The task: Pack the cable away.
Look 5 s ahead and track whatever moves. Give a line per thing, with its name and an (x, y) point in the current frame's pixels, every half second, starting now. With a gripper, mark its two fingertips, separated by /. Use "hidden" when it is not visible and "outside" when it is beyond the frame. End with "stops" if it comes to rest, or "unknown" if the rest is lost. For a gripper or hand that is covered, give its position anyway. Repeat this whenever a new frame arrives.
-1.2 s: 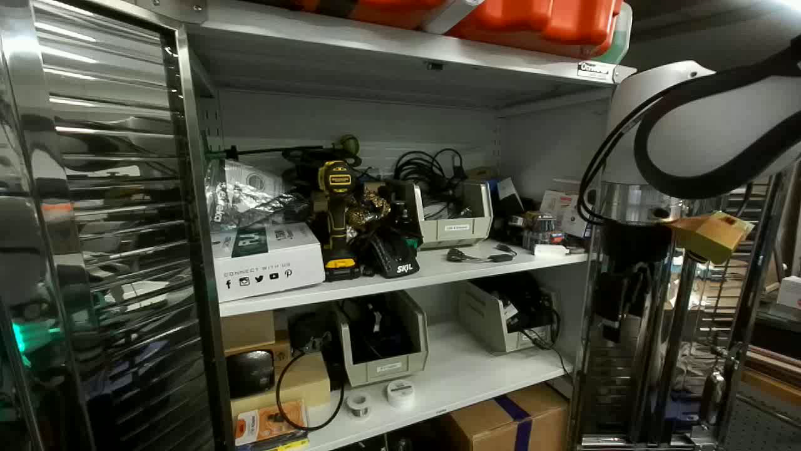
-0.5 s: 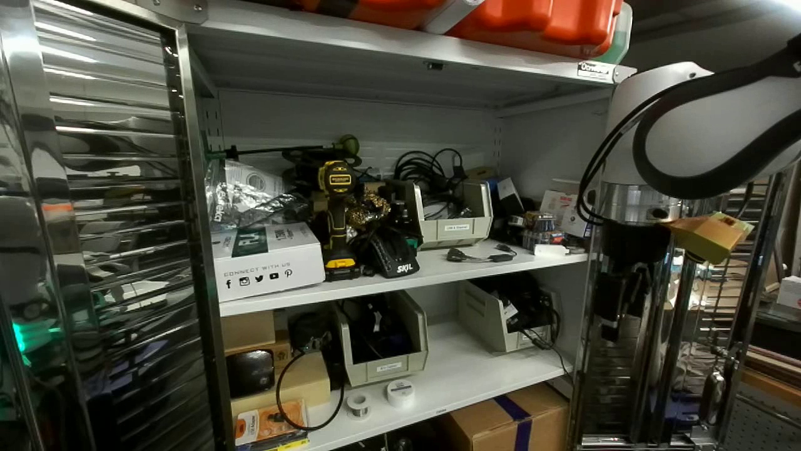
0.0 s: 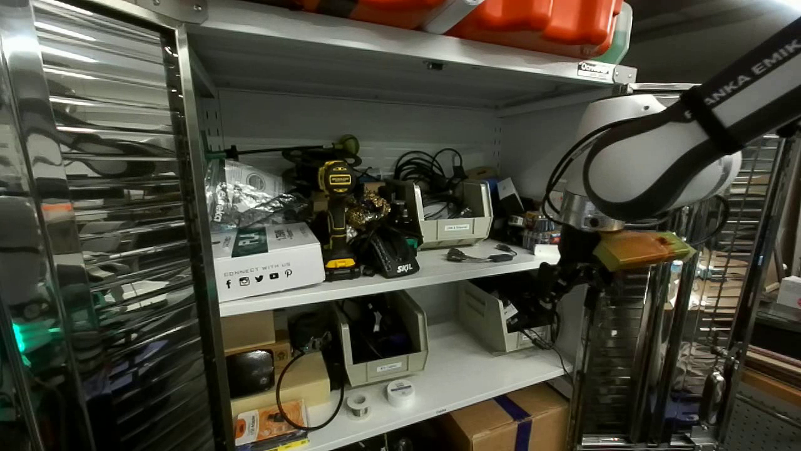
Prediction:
short black cable: (482, 254) (482, 254) (482, 254) (482, 254) (483, 255) (487, 262) (488, 265) (476, 244) (464, 223) (452, 206) (445, 207)
gripper: (587, 309)/(548, 319) (544, 277)/(503, 276) (519, 258)/(481, 254) (512, 262)/(475, 259) (513, 261)/(489, 261) (516, 261)/(499, 262) (517, 249)/(500, 252) (513, 208)/(496, 207) (495, 189)/(481, 184) (459, 179)/(448, 172) (441, 186)/(418, 174)

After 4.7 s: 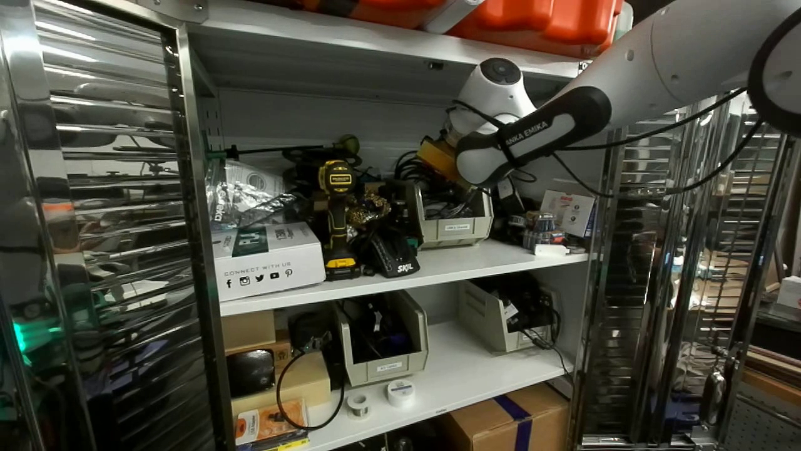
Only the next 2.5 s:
gripper: (444, 178)/(430, 170) (448, 188)/(420, 173) (456, 185)/(426, 171) (482, 187)/(450, 177) (509, 202)/(475, 197) (529, 216)/(494, 212)

